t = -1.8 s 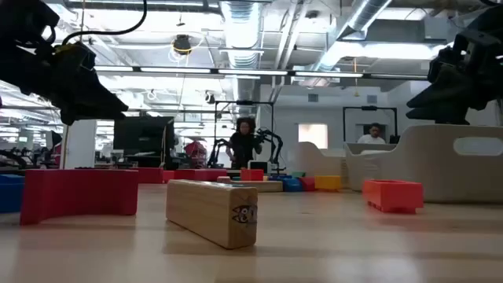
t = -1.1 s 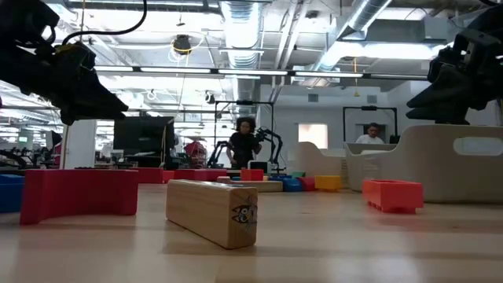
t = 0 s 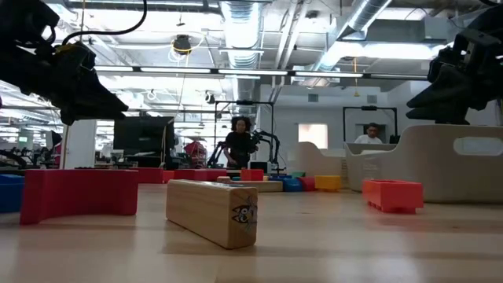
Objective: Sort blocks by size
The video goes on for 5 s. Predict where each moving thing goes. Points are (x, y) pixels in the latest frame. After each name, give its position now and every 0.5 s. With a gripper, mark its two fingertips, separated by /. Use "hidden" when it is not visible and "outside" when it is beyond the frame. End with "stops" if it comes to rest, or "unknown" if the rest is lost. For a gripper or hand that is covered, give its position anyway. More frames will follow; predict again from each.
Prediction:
robot's left gripper: (123, 119)/(126, 113) (123, 119)/(126, 113) (125, 116)/(128, 108) (124, 117)/(128, 108) (123, 118)/(126, 111) (120, 50)/(106, 33) (122, 42)/(109, 21) (145, 53)/(138, 37) (162, 86)/(158, 76) (187, 78)/(185, 70) (177, 88)/(173, 79)
robot's right gripper: (406, 107)/(406, 117) (406, 107)/(406, 117) (406, 107)/(406, 117) (406, 107)/(406, 117) (401, 95)/(400, 105) (390, 42)/(384, 54) (359, 57)/(352, 66) (301, 88)/(296, 96) (383, 118)/(360, 123) (450, 118)/(395, 120) outside/(474, 130)

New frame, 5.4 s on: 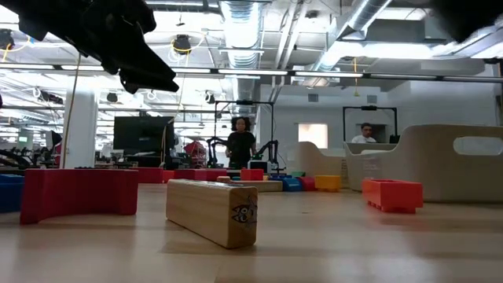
blue block: hidden hidden hidden hidden hidden (452, 100) (395, 142) hidden hidden hidden hidden
long red-orange toy brick: (392, 196) (392, 196) (392, 196) (392, 196) (392, 196) (392, 196) (392, 196) (392, 196) (391, 196) (377, 194) (369, 193)
robot's left gripper: (176, 89)/(174, 79) (174, 92)/(172, 83) (173, 94)/(170, 85) (163, 106)/(159, 97) (164, 105)/(160, 96) (189, 59)/(184, 47) (184, 48)/(176, 33) (178, 57)/(170, 42) (177, 58)/(169, 43) (178, 57)/(169, 43) (173, 66)/(164, 52)
robot's right gripper: outside outside outside outside outside (429, 82)/(437, 88) (390, 112)/(404, 111) (373, 83)/(369, 98) (442, 150)/(403, 142) (394, 179)/(359, 157) (355, 149)/(319, 136)

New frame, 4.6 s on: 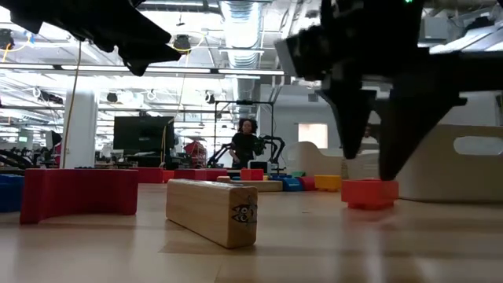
long red-orange toy brick: (369, 193) (369, 193) (369, 193) (399, 194) (392, 187) (373, 118) hidden hidden hidden hidden hidden
robot's left gripper: (178, 57)/(169, 43) (173, 66)/(164, 52) (169, 70)/(159, 56) (168, 71)/(159, 57) (167, 74)/(157, 61) (167, 74)/(157, 61) (161, 82)/(152, 69) (139, 69)/(124, 50) (149, 73)/(139, 58) stops
robot's right gripper: (384, 175)/(349, 154) (366, 141)/(324, 132) (399, 170)/(349, 160) (402, 198)/(361, 186) (390, 189)/(368, 182) (360, 111)/(349, 105) (397, 97)/(388, 91) (361, 86)/(361, 82) (312, 126)/(323, 124) (321, 169)/(330, 164) (322, 181)/(329, 174)

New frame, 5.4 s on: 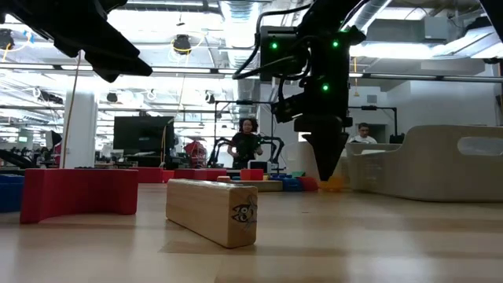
yellow toy brick: (332, 183) (337, 180) (328, 183) (327, 184) (327, 184) (327, 184) (315, 151) (307, 127) hidden hidden hidden
robot's left gripper: (149, 72)/(138, 58) (149, 72)/(138, 58) (146, 75)/(136, 61) (138, 76)/(125, 62) (135, 75)/(120, 60) (135, 74)/(121, 59) (136, 74)/(121, 59) (137, 74)/(123, 59) (136, 74)/(122, 59) (148, 117)/(149, 108) (189, 130)/(196, 126)
robot's right gripper: (324, 179)/(327, 176) (330, 170)/(330, 170) (327, 160)/(327, 160) (325, 166)/(332, 159) (327, 178)/(340, 170) (325, 187)/(334, 180) (326, 178)/(330, 175) (306, 112)/(314, 110) (312, 122)/(322, 118) (274, 68)/(285, 70) (287, 63)/(296, 68)

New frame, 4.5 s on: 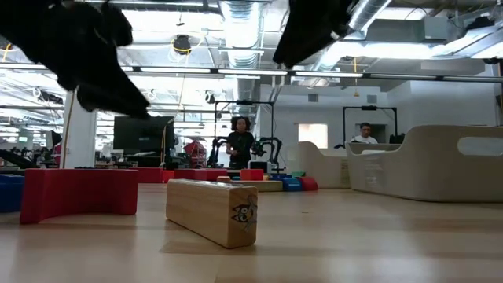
dark red rectangular block: (191, 177) (199, 177) (207, 177) (212, 178) (213, 178) (218, 171) (244, 143) (321, 99) hidden hidden hidden
robot's left gripper: (150, 122)/(151, 114) (189, 133)/(196, 130) (187, 177)/(199, 175) (190, 179)/(198, 182) (205, 166)/(207, 172) (215, 179)/(215, 185) (247, 128)/(247, 130) (325, 103)/(330, 102) (396, 111)/(407, 110) (377, 97)/(393, 94) (255, 86)/(260, 79)
robot's right gripper: (274, 64)/(285, 67) (288, 64)/(297, 69) (290, 72)/(297, 74) (288, 73)/(296, 75) (289, 71)/(297, 74) (294, 72)/(301, 75) (337, 50)/(341, 56) outside/(387, 6) outside/(419, 7) outside/(422, 3) outside/(405, 5)

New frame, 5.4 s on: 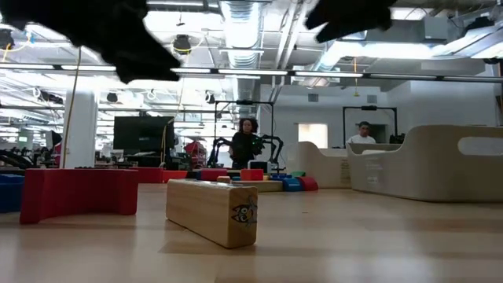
small red block: (251, 175) (251, 175) (252, 175) (255, 175) (264, 175) (258, 174) (250, 175) (242, 176) (234, 177) stops
flat wooden block: (253, 186) (253, 186) (253, 186) (254, 186) (258, 186) (261, 187) (266, 187) (270, 188) stops
robot's left gripper: (176, 79)/(177, 68) (157, 83)/(157, 72) (153, 90)/(152, 83) (144, 105)/(141, 102) (141, 108)/(138, 106) (144, 105)/(136, 109) (153, 92)/(150, 87) (147, 100)/(145, 95) (147, 100)/(145, 94) (147, 100)/(146, 94) (145, 104)/(143, 99)
robot's right gripper: (304, 26)/(315, 39) (256, 105)/(267, 108) (238, 139)/(251, 139) (242, 164)/(254, 163) (250, 171)/(261, 169) (253, 170)/(261, 167) (254, 185)/(258, 179) (258, 180)/(259, 178) (251, 162)/(253, 159) (220, 144)/(228, 141) (227, 174)/(233, 168)

